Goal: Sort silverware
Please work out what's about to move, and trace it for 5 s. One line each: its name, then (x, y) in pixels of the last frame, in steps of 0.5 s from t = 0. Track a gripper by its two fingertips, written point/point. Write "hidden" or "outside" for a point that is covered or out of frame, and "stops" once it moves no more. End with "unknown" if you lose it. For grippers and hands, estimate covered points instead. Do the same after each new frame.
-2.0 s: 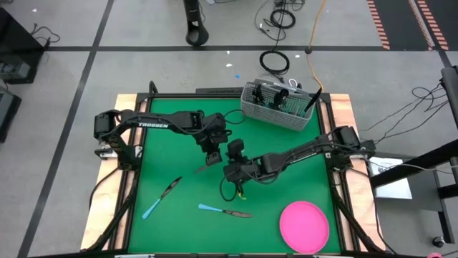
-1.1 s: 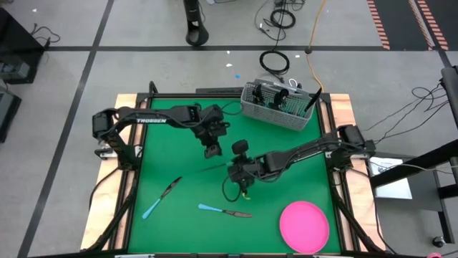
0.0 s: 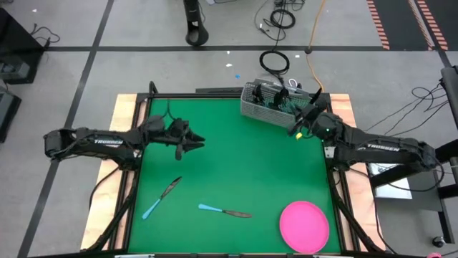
green-handled knife: (292, 105) (306, 90) (308, 90) (308, 91) (306, 98) (307, 103) stops
robot's left gripper: (205, 140)/(204, 145) (199, 147)/(197, 152) (199, 145)/(196, 151) (199, 145)/(196, 151) (198, 147)/(196, 152) (198, 147)/(196, 152) (198, 147)/(196, 153) (200, 158)/(198, 163) (192, 172)/(192, 178) (176, 178)/(178, 183) (171, 185)/(173, 191)
robot's right gripper: (289, 105)/(289, 105) (301, 96)/(301, 96) (304, 97)/(304, 97) (304, 97)/(304, 97) (304, 97)/(304, 97) (301, 98)/(307, 96) (295, 99)/(302, 96) (273, 112)/(278, 105) (248, 142)/(251, 133) (225, 173)/(226, 165) (216, 204)/(217, 196)

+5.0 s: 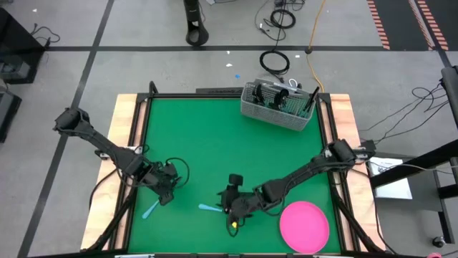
blue-handled knife: (225, 211) (225, 211) (225, 211) (224, 211) (225, 212) (224, 207) (222, 203) (221, 204) (217, 203) stops
robot's left gripper: (171, 185)/(173, 191) (170, 188)/(172, 194) (170, 189)/(171, 195) (170, 188)/(171, 194) (170, 188)/(171, 194) (174, 191)/(175, 198) (190, 197)/(188, 204) (196, 192)/(197, 196) (203, 201)/(204, 203) stops
robot's right gripper: (216, 204)/(217, 196) (216, 213)/(217, 204) (217, 214)/(218, 205) (220, 214)/(221, 208) (221, 213)/(221, 212) (217, 207)/(217, 207) (218, 204)/(218, 203) (215, 204)/(215, 203) (213, 204)/(213, 204) (213, 202)/(213, 202) (212, 200)/(212, 200)

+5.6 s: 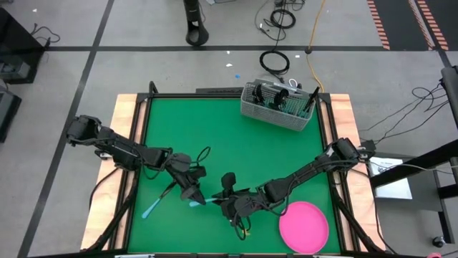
blue-handled knife: (218, 199) (220, 192) (222, 181) (220, 166) (228, 141) (230, 138) (234, 143) (236, 145) (237, 145) (250, 141) (289, 114)
robot's left gripper: (204, 204)/(204, 204) (207, 198)/(207, 198) (214, 181)/(213, 181) (210, 168)/(211, 169) (216, 149)/(216, 150) (219, 143)/(219, 143) (225, 151)/(225, 151) (225, 152)/(225, 153) (225, 149)/(225, 151) (227, 150)/(227, 158) (215, 145)/(216, 154)
robot's right gripper: (212, 201)/(211, 198) (223, 198)/(223, 190) (230, 201)/(231, 194) (230, 200)/(231, 193) (234, 186)/(235, 178) (247, 153)/(248, 147) (237, 148)/(237, 141) (234, 146)/(234, 139) (231, 145)/(231, 144) (235, 143)/(235, 143) (280, 113)/(280, 113)

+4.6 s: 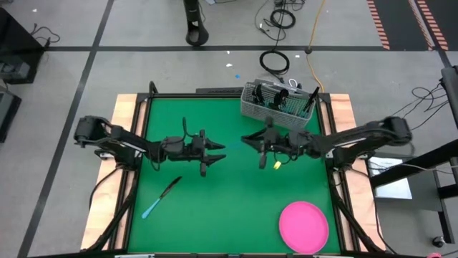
blue-handled knife: (253, 140) (298, 108) (306, 105) (308, 104) (306, 104) (303, 103) (302, 102) (305, 102) stops
robot's left gripper: (226, 149)/(226, 157) (213, 143)/(215, 152) (212, 143)/(213, 151) (211, 142)/(213, 150) (211, 148)/(212, 157) (198, 148)/(199, 156) (193, 149)/(193, 157) (190, 151)/(191, 159) (189, 162)/(191, 170) (182, 174)/(185, 181) (161, 187)/(164, 192)
robot's right gripper: (240, 139)/(240, 139) (288, 109)/(288, 109) (299, 103)/(299, 103) (302, 105)/(302, 105) (302, 108)/(302, 108) (300, 112)/(300, 112) (298, 113)/(303, 110) (299, 111)/(306, 107) (281, 113)/(285, 107) (264, 132)/(265, 124) (244, 155)/(245, 146)

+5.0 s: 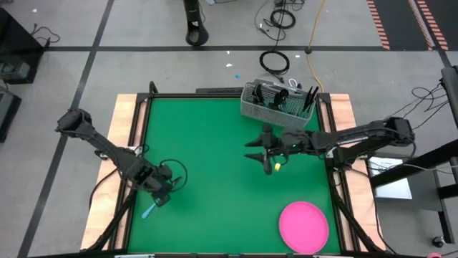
blue-handled knife: (162, 198) (162, 198) (162, 198) (162, 198) (162, 198) (168, 195) (187, 186) (215, 176) (238, 168) stops
robot's left gripper: (161, 187)/(164, 192) (154, 197)/(157, 202) (156, 197)/(159, 203) (156, 197)/(159, 202) (157, 198)/(160, 202) (159, 200)/(159, 200) (179, 186)/(179, 187) (209, 166)/(209, 167) (213, 163)/(213, 163) (213, 166)/(213, 168) (211, 163)/(212, 171)
robot's right gripper: (244, 155)/(245, 146) (243, 160)/(243, 152) (243, 161)/(243, 152) (243, 160)/(243, 151) (243, 158)/(243, 150) (243, 158)/(243, 150) (243, 159)/(243, 150) (237, 163)/(237, 154) (236, 167)/(236, 159) (238, 174)/(236, 166) (234, 173)/(232, 166)

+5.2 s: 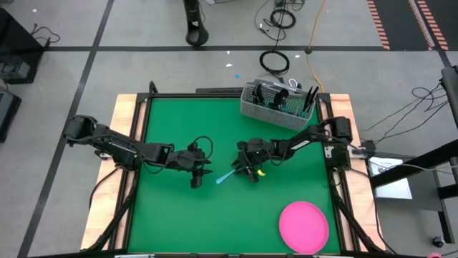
blue-handled knife: (238, 168) (240, 170) (243, 167) (250, 156) (267, 135) (289, 120) (301, 116) (303, 111) (303, 108) hidden hidden
robot's left gripper: (211, 163)/(212, 171) (210, 164)/(211, 172) (210, 165)/(211, 173) (207, 161)/(208, 169) (201, 159)/(202, 167) (202, 157)/(203, 166) (202, 157)/(203, 166) (202, 156)/(203, 165) stops
robot's right gripper: (233, 174)/(231, 167) (237, 173)/(237, 172) (236, 170)/(236, 170) (244, 162)/(244, 161) (258, 133)/(258, 133) (283, 121)/(283, 121) (304, 111)/(304, 111) (311, 104)/(311, 103) (309, 107)/(309, 107) (306, 115)/(306, 114) (305, 119)/(302, 117)

